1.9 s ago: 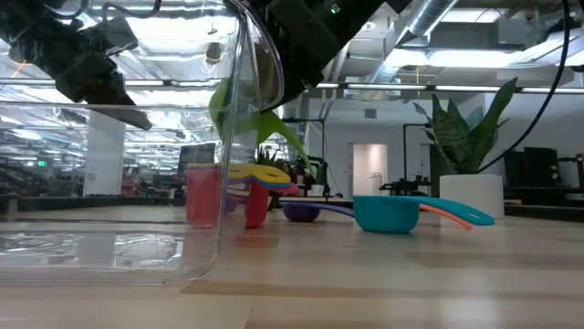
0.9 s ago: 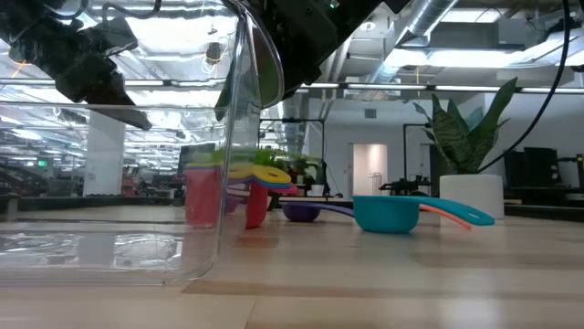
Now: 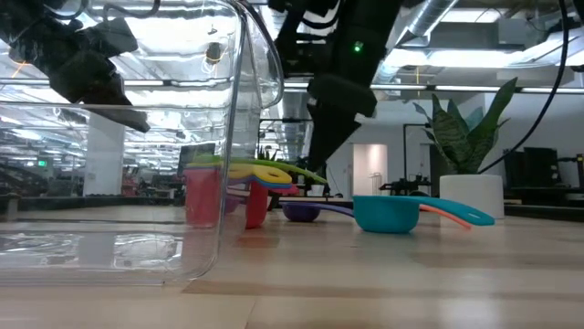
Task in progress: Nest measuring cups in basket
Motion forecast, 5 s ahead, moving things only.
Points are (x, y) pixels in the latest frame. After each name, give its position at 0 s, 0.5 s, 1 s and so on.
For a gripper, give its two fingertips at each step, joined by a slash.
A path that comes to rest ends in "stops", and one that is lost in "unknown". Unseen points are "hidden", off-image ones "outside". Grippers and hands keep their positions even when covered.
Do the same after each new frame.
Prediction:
teal measuring cup: (403, 213) (403, 213) (403, 213) (403, 213) (403, 213) (403, 213) (399, 212) (377, 181) (345, 131) (281, 111) (297, 116)
robot's right gripper: (309, 172)/(310, 168) (310, 181)/(309, 180) (305, 174)/(300, 174) (303, 170)/(297, 171) (324, 171)/(316, 172) (368, 171)/(362, 172) (387, 211)/(384, 209) (366, 213)/(366, 213) (345, 136)/(345, 136) (254, 85)/(254, 86) (242, 84)/(242, 84)

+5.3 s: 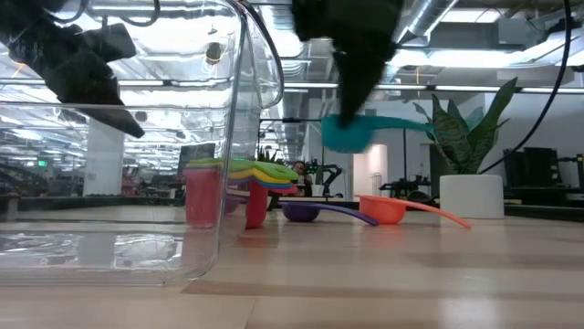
teal measuring cup: (361, 133) (445, 150) (426, 174) (407, 199) (377, 178) (292, 129) (248, 102) (248, 113) (243, 116) (235, 127) (233, 156)
robot's right gripper: (335, 129)/(335, 129) (428, 153)/(428, 153) (384, 177)/(384, 177) (386, 204)/(386, 204) (360, 178)/(360, 178) (261, 114)/(261, 114) (233, 79)/(233, 80) (230, 89)/(231, 89) (227, 101)/(228, 102) (218, 101)/(221, 104) (215, 98)/(225, 108)

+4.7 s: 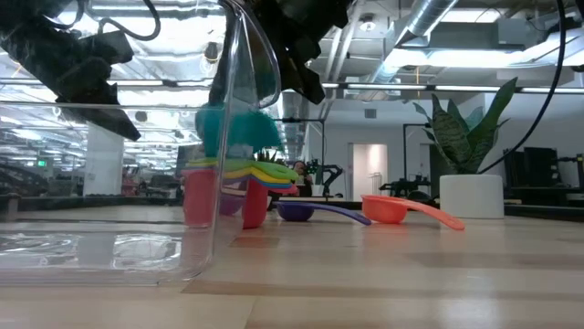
teal measuring cup: (232, 132) (235, 172) stops
orange measuring cup: (400, 210) (400, 210) (400, 210) (400, 210) (400, 210) (400, 210) (400, 210) (400, 210) (397, 210) (396, 198) (330, 87)
robot's right gripper: (215, 98)/(223, 106) (213, 97)/(224, 108) (237, 99)/(244, 105) (380, 136)/(383, 132) (408, 142)/(409, 135) (367, 161)/(369, 163) (378, 181)/(379, 182) (375, 177)/(374, 180) (384, 215)/(382, 214) (381, 219)/(381, 219) (303, 81)/(303, 81)

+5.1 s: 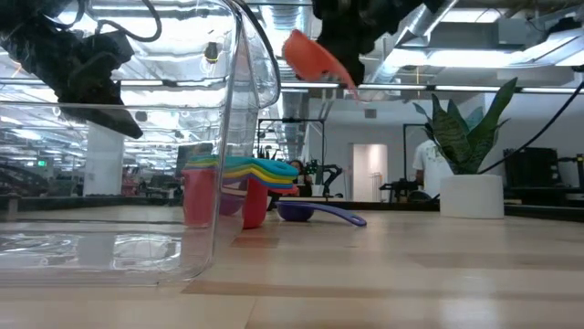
orange measuring cup: (314, 60) (280, 89) (246, 117) (237, 125) (235, 125) (234, 129) (236, 155) (236, 165) stops
robot's right gripper: (295, 72)/(295, 72) (247, 89)/(247, 89) (226, 129)/(226, 129) (226, 130)/(230, 134) (224, 129)/(229, 134) (221, 126)/(230, 133) (245, 140)/(255, 147) (298, 181)/(303, 180) (298, 195)/(304, 193) (291, 200)/(297, 198) (292, 200)/(298, 198)

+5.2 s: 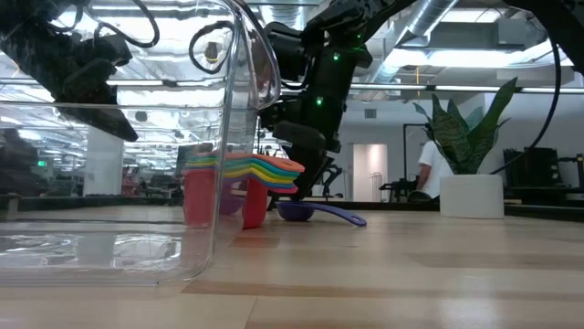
purple measuring cup: (309, 211) (315, 211) (290, 171) (265, 131) (244, 103) (243, 123) (244, 132) (243, 143) (241, 160) stops
robot's right gripper: (292, 201)/(297, 199) (297, 217)/(302, 215) (269, 153)/(269, 153) (244, 104)/(244, 104) (238, 99)/(239, 99) (234, 123)/(234, 123) (229, 122)/(233, 126) (228, 122)/(233, 126) (222, 115)/(232, 124) (263, 124)/(270, 130) (253, 117)/(257, 124)

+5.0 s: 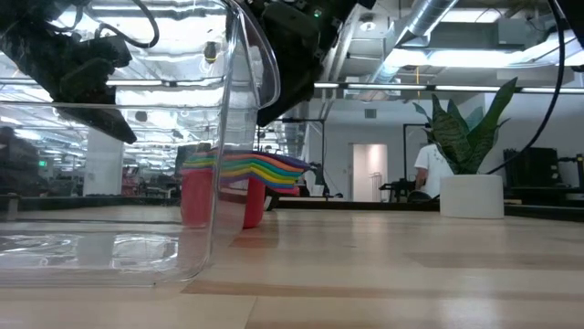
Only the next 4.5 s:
green measuring cup: (232, 178) (231, 178) (231, 177) (231, 176) (230, 176) (229, 176) (231, 175) (235, 174) (239, 173) (242, 147)
teal measuring cup: (233, 172) (233, 171) (233, 170) (233, 169) (232, 169) (232, 168) (234, 168) (238, 167) (241, 166) (244, 140)
orange measuring cup: (235, 165) (235, 164) (235, 164) (235, 163) (235, 162) (235, 162) (237, 161) (240, 160) (244, 159) (247, 133)
purple measuring cup: (241, 160) (241, 159) (240, 157) (240, 156) (240, 156) (240, 156) (242, 155) (245, 153) (248, 152) (251, 126)
large pink measuring cup: (227, 196) (227, 196) (226, 196) (225, 196) (224, 196) (222, 196) (224, 196) (227, 196) (230, 196) (233, 171)
blue measuring cup: (229, 190) (229, 189) (228, 189) (228, 188) (227, 188) (226, 187) (227, 187) (231, 187) (234, 187) (237, 161)
yellow measuring cup: (231, 184) (231, 183) (230, 182) (230, 182) (229, 181) (228, 181) (229, 181) (233, 180) (237, 179) (240, 154)
robot's right gripper: (253, 117)/(257, 124) (233, 86)/(241, 113) (227, 133)/(237, 157) (223, 156)/(235, 178) (223, 157)/(235, 179) (218, 155)/(229, 179) (218, 157)/(229, 181) (214, 176)/(219, 187) (216, 172)/(220, 180) (220, 144)/(223, 151)

